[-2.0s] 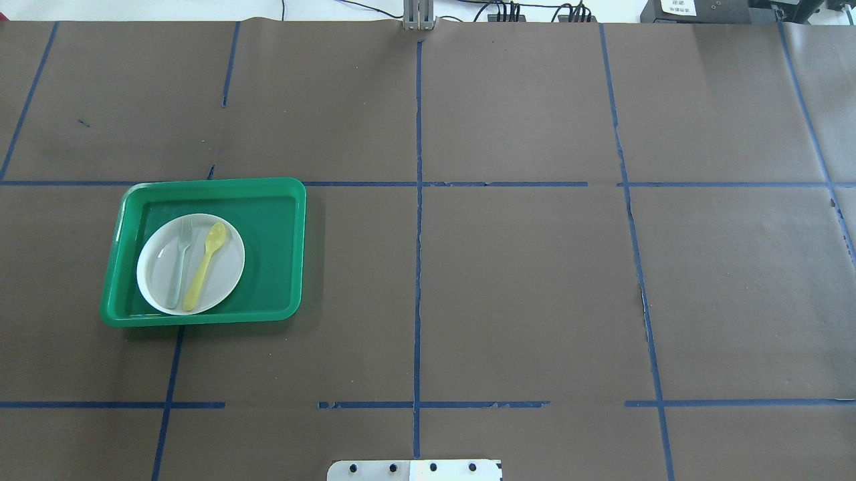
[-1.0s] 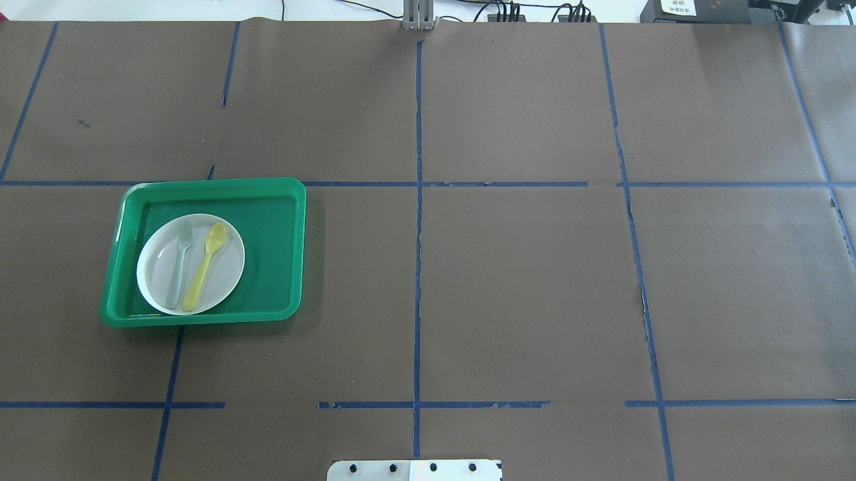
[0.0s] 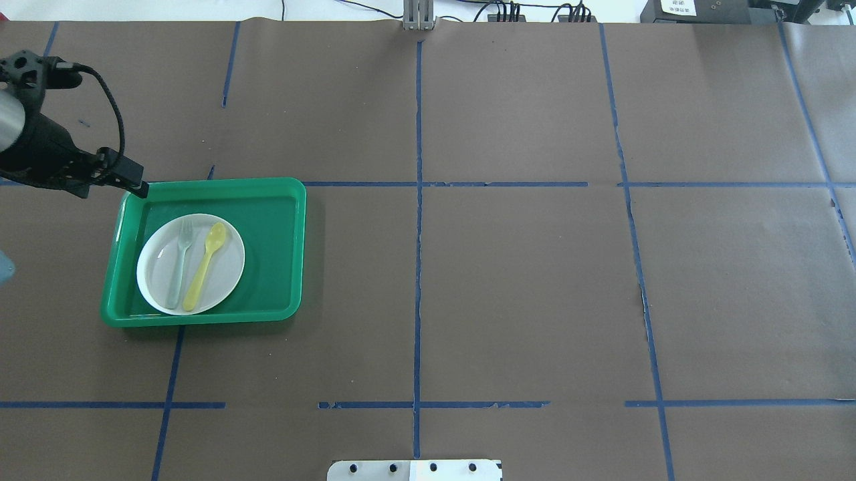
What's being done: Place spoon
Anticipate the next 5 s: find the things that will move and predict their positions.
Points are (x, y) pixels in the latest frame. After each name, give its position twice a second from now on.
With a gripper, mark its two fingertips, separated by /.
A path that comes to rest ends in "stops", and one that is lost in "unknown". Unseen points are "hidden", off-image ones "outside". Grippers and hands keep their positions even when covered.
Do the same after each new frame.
yellow plastic spoon: (206, 263) (206, 263) (206, 263) (206, 263) (206, 263) (206, 263) (208, 263) (208, 262) (198, 246) (216, 225) (240, 227)
robot's left gripper: (89, 192)/(144, 192) (135, 210)/(186, 213) (178, 245)/(218, 248) (195, 259)/(226, 262) (200, 260)/(229, 263) (196, 262)/(224, 265) (201, 263)/(221, 265) (207, 264)/(215, 265) (198, 249)/(206, 250) (207, 224)/(215, 225) (251, 226)/(259, 226)

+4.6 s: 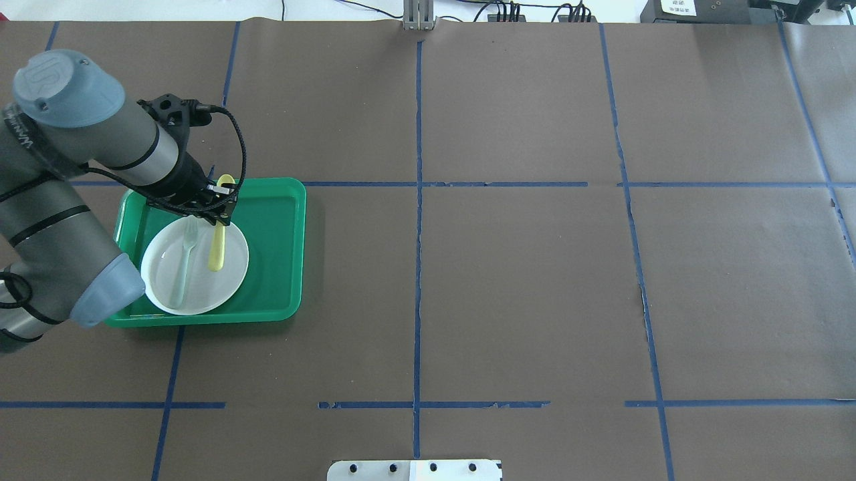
yellow plastic spoon: (221, 219) (246, 230) (265, 241) (267, 253) stops
robot's left gripper: (220, 222)/(229, 222) (255, 228)/(263, 227) (263, 245)/(271, 244) (264, 254)/(272, 253) (257, 254)/(279, 252) (241, 249)/(288, 245) (216, 200)/(266, 197) (91, 97)/(151, 102) outside outside outside

